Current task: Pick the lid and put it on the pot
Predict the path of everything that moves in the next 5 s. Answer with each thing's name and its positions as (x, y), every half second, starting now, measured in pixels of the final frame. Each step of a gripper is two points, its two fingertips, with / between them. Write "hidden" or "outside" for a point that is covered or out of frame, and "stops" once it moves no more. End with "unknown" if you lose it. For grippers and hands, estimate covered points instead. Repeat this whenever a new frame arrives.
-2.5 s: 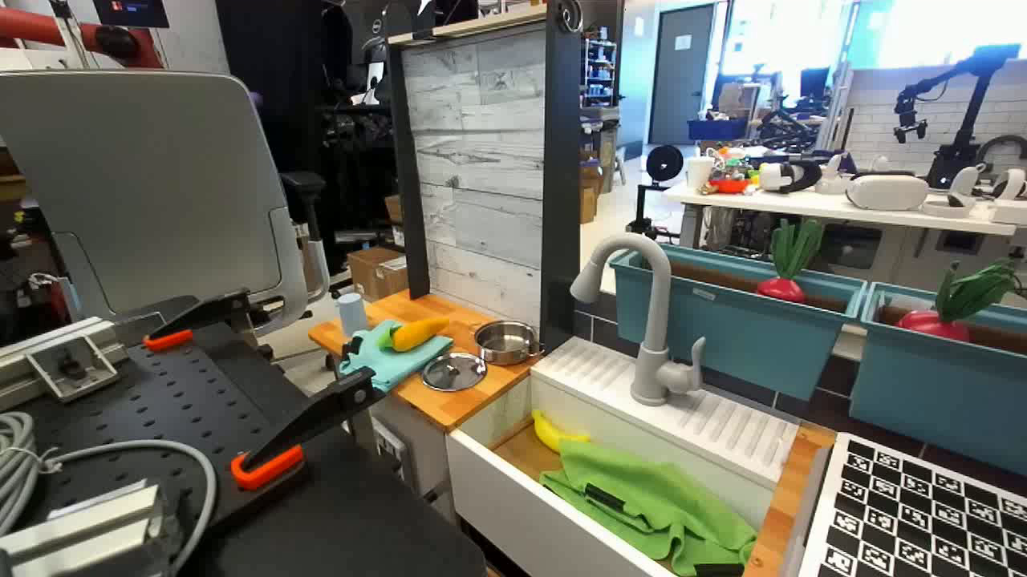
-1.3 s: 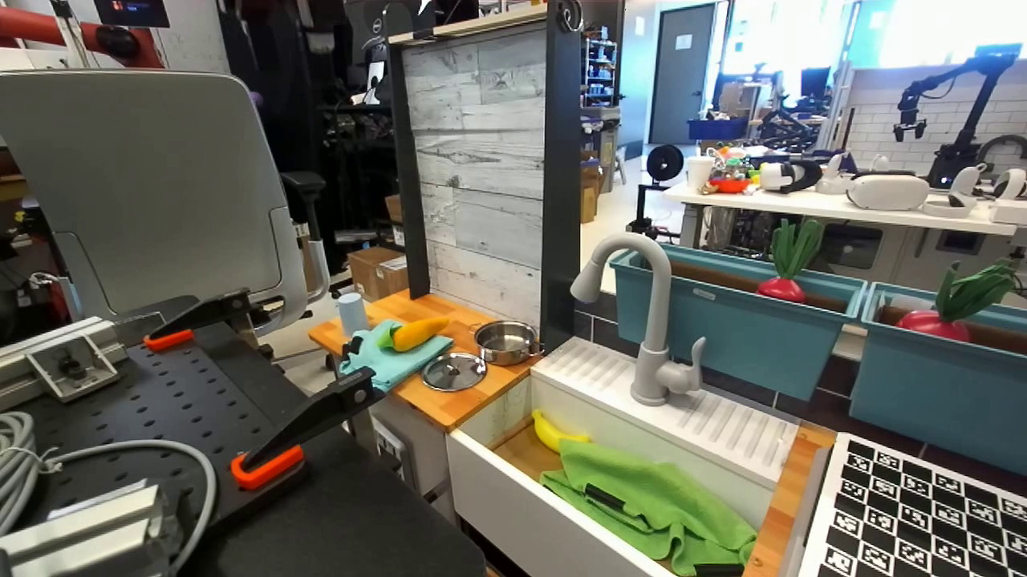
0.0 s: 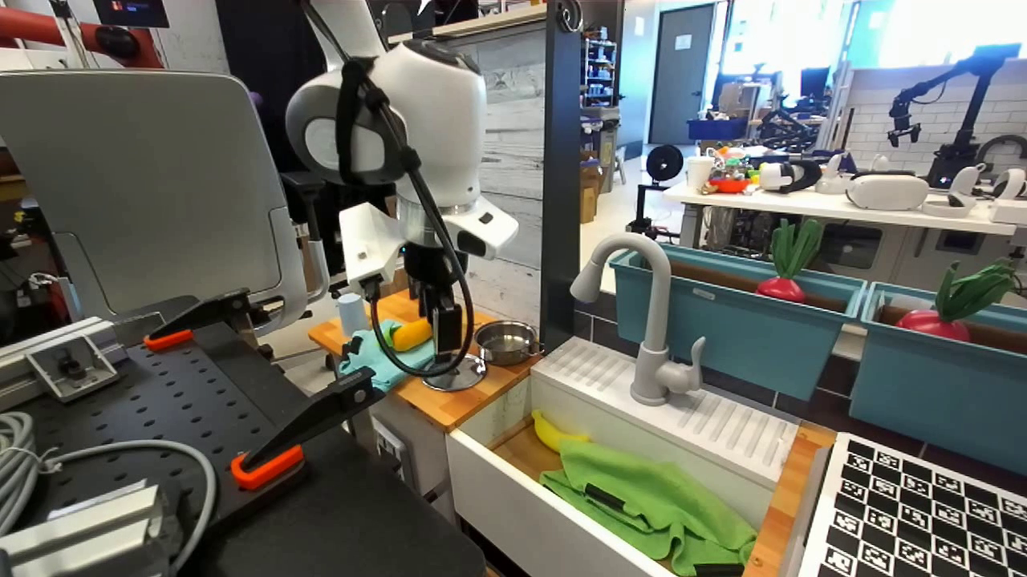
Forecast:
gripper: (440, 359)/(425, 317) (455, 385)/(446, 345) (458, 385)/(450, 350) (460, 374)/(457, 357) (460, 365)/(460, 364) (461, 372)/(456, 352) (461, 375)/(451, 340) (454, 373)/(443, 341) (454, 370)/(450, 356) (454, 366)/(452, 358) (444, 372)/(440, 364)

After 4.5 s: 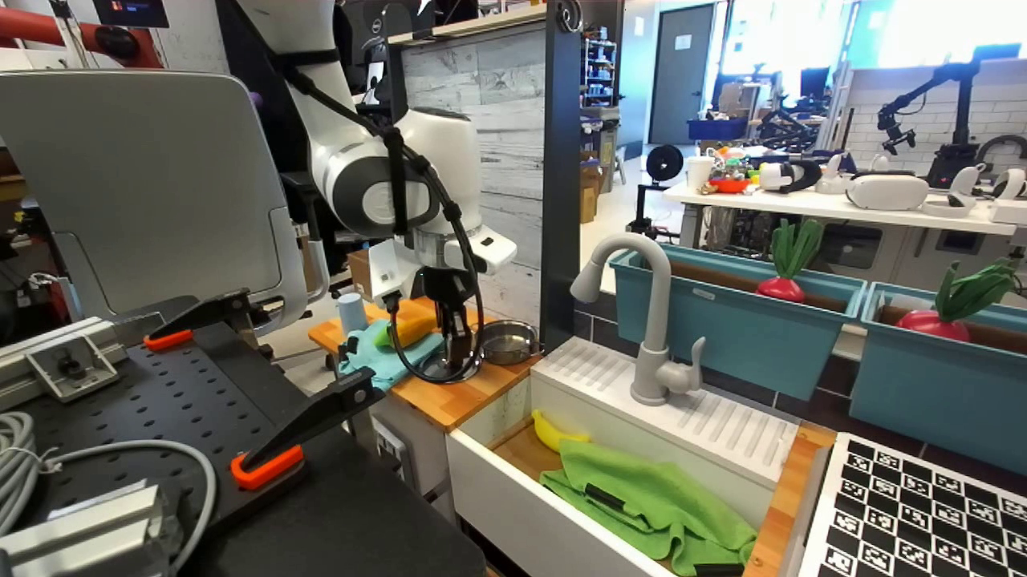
round steel pot lid: (448, 365) (439, 369) (445, 358) (478, 325) (490, 312) (495, 320) (501, 329) (505, 333) (505, 337) stops
gripper: (454, 366)/(452, 358) (442, 373)/(439, 365) (449, 359)/(445, 352) (487, 324)/(482, 317) (500, 309)/(496, 302) (502, 320)/(498, 313) (505, 330)/(502, 323) (512, 334)/(509, 327) (512, 338)/(508, 331) (514, 343)/(503, 320) (514, 342)/(501, 314)

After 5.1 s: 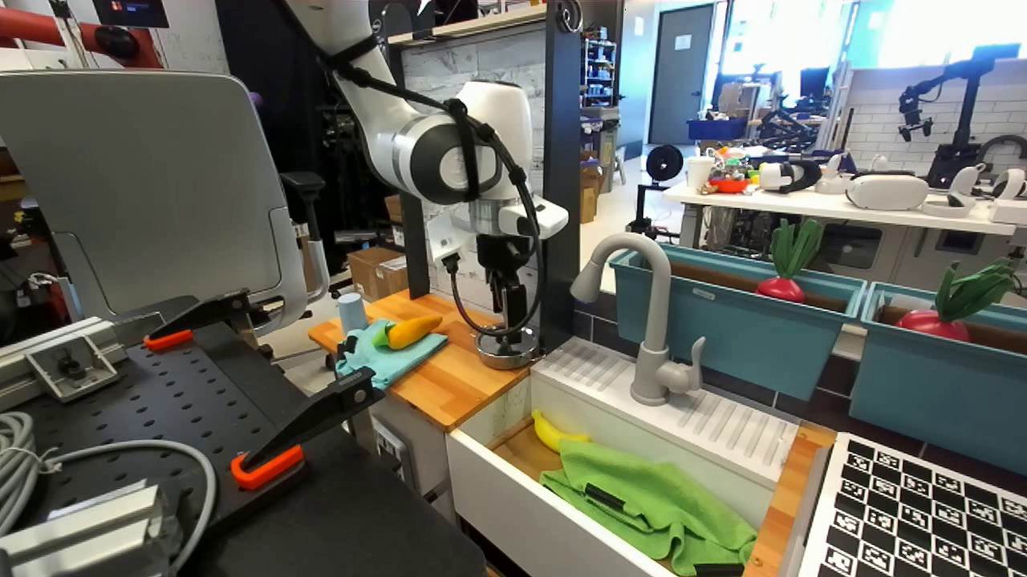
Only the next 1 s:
gripper: (513, 342)/(500, 314) (494, 322)/(475, 296) (471, 311)/(450, 287)

